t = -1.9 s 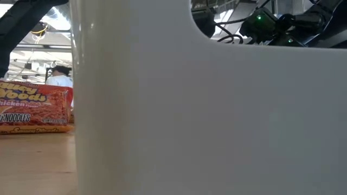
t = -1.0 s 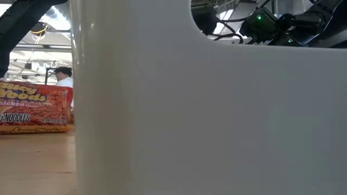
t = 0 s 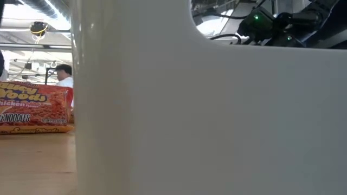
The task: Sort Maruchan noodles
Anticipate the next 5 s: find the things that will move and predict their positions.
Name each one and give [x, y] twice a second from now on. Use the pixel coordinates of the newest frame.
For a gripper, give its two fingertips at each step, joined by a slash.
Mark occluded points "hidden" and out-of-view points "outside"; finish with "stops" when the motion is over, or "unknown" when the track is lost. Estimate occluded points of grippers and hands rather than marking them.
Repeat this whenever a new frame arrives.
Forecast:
right gripper: [254, 103]/[270, 106] [255, 84]/[271, 87] [309, 73]/[325, 76] outside outside outside outside outside outside outside outside

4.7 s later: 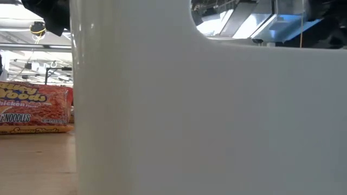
right gripper: outside outside [230, 73]/[255, 79] [228, 75]/[253, 80] [228, 76]/[252, 81] [232, 84]/[259, 88] [235, 97]/[262, 100] [233, 102]/[260, 104] [229, 97]/[256, 100] [216, 80]/[242, 83] [197, 65]/[221, 70]

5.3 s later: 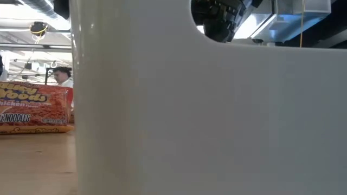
right gripper: [195, 65]/[220, 70] [195, 63]/[215, 68] [192, 57]/[206, 60] [182, 70]/[195, 72] [184, 78]/[197, 81] [188, 83]/[202, 86] [193, 85]/[207, 88] [202, 82]/[216, 85] [225, 84]/[239, 87] [241, 90]/[254, 92] [244, 95]/[258, 97]

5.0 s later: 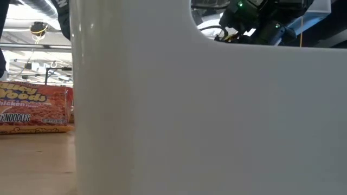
right gripper: [244, 95]/[258, 97] [233, 100]/[247, 103] [230, 92]/[244, 95] [246, 92]/[262, 95] [255, 95]/[274, 97] [255, 108]/[277, 111] [249, 122]/[271, 125] [248, 120]/[269, 123] [247, 118]/[267, 120] [247, 115]/[267, 118] [249, 112]/[270, 114]

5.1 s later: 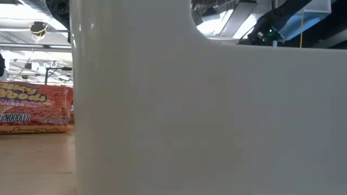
right gripper: [249, 111]/[271, 114] [247, 125]/[268, 127] [248, 126]/[264, 128] [249, 127]/[260, 129] [247, 106]/[258, 108] [252, 78]/[262, 80] [260, 47]/[271, 46] [272, 47]/[284, 46] [288, 68]/[300, 69] [303, 89]/[316, 91] [309, 104]/[323, 106]

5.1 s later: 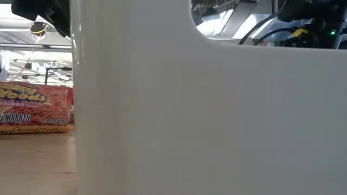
right gripper: [309, 106]/[323, 108] [301, 111]/[328, 114] [298, 89]/[328, 92] outside outside outside outside outside outside outside outside

